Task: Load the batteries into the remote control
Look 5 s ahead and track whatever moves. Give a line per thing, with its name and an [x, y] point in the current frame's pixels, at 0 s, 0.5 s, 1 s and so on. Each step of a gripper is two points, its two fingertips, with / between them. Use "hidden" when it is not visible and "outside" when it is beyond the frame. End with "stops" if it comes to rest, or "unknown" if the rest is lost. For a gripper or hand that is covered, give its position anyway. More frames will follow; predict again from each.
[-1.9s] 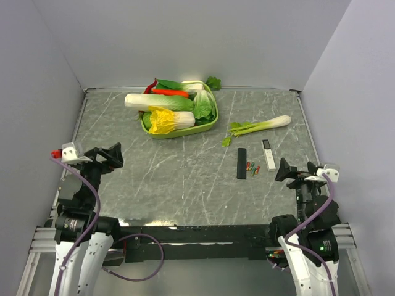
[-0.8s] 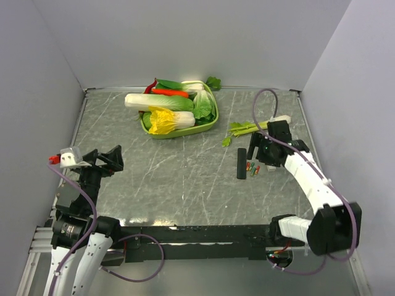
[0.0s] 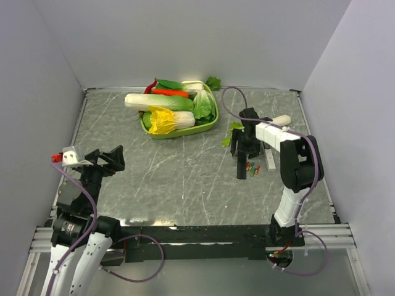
black remote control: [241, 163] [238, 165] [225, 167] [214, 171] [210, 172] [210, 173] [207, 170] [197, 167] [192, 173] [192, 180] [192, 178]
robot's left gripper: [98, 150]/[120, 145] [100, 149]/[122, 145] [128, 148]/[146, 147] [172, 162]/[184, 164] [193, 178]/[208, 182] [206, 177]/[213, 179] [204, 178]/[206, 179] [190, 170]/[192, 172] [185, 179]/[187, 181] [187, 184]/[188, 185] [182, 175]/[191, 185]
robot's right gripper: [233, 155]/[248, 158] [231, 156]/[240, 156] [222, 155]/[230, 156] [215, 157]/[221, 162] [214, 159]/[217, 165] [215, 161]/[217, 168] [210, 160]/[220, 172] [212, 166]/[226, 151] [204, 185]/[212, 161] [198, 185]/[203, 163] [199, 181]/[201, 171]

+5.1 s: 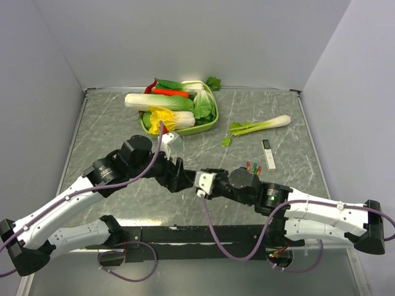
black remote control: [192, 176] [183, 164] [180, 163] [179, 164] [182, 169] [184, 176] [182, 176] [180, 173] [173, 170] [160, 160] [159, 150]
robot's left gripper: [179, 172]/[192, 184] [163, 153]/[178, 161] [173, 159]/[185, 161] [180, 158]/[182, 158] [183, 164]/[185, 164] [186, 172]/[188, 172] [185, 171]/[187, 170] [178, 166]/[180, 165] [171, 161]/[173, 160] [158, 153]/[160, 152] [161, 142]/[163, 142]
robot's right gripper: [198, 180]/[200, 170] [185, 179]/[191, 171] [180, 181]/[186, 174] [178, 182]/[185, 176] [183, 187]/[189, 182] [186, 195]/[192, 190] [186, 194]/[193, 189] [186, 194]/[194, 189] [187, 194]/[194, 189] [194, 194]/[204, 187] [222, 167]/[241, 166]

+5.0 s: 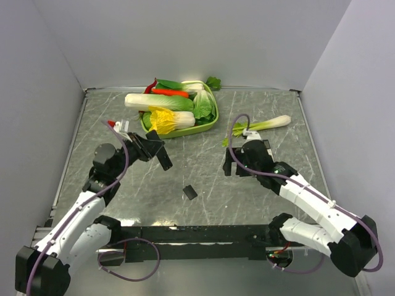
black remote control: [159, 150] [154, 144] [150, 147] [149, 147] [150, 148] [151, 148] [153, 150] [158, 156] [163, 161] stops
red and orange battery: hidden [248, 166] [248, 166] [248, 166] [244, 163] [231, 156] [217, 152] [196, 161] [177, 169] [174, 171] [171, 172]
robot's left gripper: [161, 141]/[163, 142] [158, 136]/[160, 137] [153, 138]/[155, 139] [153, 139]/[155, 140] [153, 139]/[155, 140] [154, 140]/[156, 141] [158, 140]/[160, 141] [163, 147]/[164, 148] [167, 152]/[167, 153] stops
robot's right gripper: [224, 167]/[244, 166] [247, 159]/[257, 161] [248, 160]/[253, 161] [247, 163]/[252, 164] [247, 163]/[250, 163] [245, 160]/[246, 160] [215, 146]/[216, 145] [188, 159]/[189, 158] [175, 163]/[176, 162] [171, 166]/[172, 165] [169, 167]/[170, 166]

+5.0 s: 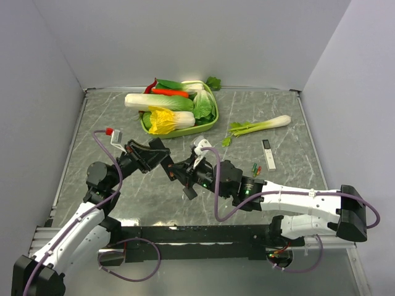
black remote control: [164, 159] [163, 160] [163, 159] [162, 160] [161, 160] [161, 160] [160, 161] [160, 163] [162, 165] [164, 167] [165, 167]
red and orange battery: [171, 172] [171, 172] [170, 173] [169, 173] [168, 173] [167, 174] [166, 175] hidden hidden [170, 181] [172, 181]
robot's left gripper: [168, 149]/[169, 150] [169, 150]/[169, 151] [168, 150]/[169, 151] [166, 150]/[167, 151] [166, 150]/[167, 151] [166, 151]/[167, 151] [165, 150]/[166, 150] [164, 153]/[166, 152] [166, 157]/[167, 157] stops
robot's right gripper: [169, 167]/[170, 166] [169, 167]/[170, 166] [167, 169]/[168, 168] [168, 169]/[169, 168] [166, 170]/[167, 169] [165, 171]/[166, 170] [163, 171]/[165, 170] [164, 173]/[165, 172] [165, 176]/[166, 176] [168, 176]/[169, 175] [168, 176]/[169, 174]

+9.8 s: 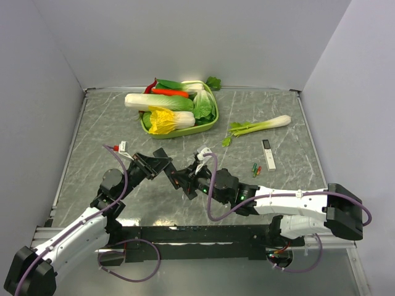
black remote control: [167, 168] [167, 167] [167, 166] [167, 166] [167, 166] [168, 166] [170, 165] [173, 166] [176, 169] stops
robot's left gripper: [170, 158]/[171, 158] [170, 156]/[170, 156] [169, 156]/[170, 156] [169, 156]/[170, 156] [170, 157]/[170, 156] [170, 156]/[170, 156] [171, 156]/[171, 156] [175, 156]/[175, 156] [179, 160]/[180, 159] stops
robot's right gripper: [172, 174]/[174, 173] [172, 172]/[173, 171] [172, 174]/[173, 173] [170, 177]/[175, 173] [169, 179]/[177, 172] [169, 180]/[180, 170] [172, 180]/[185, 167] [178, 184]/[186, 163] [187, 178]/[188, 167] [182, 183]/[181, 174] [180, 182]/[180, 174]

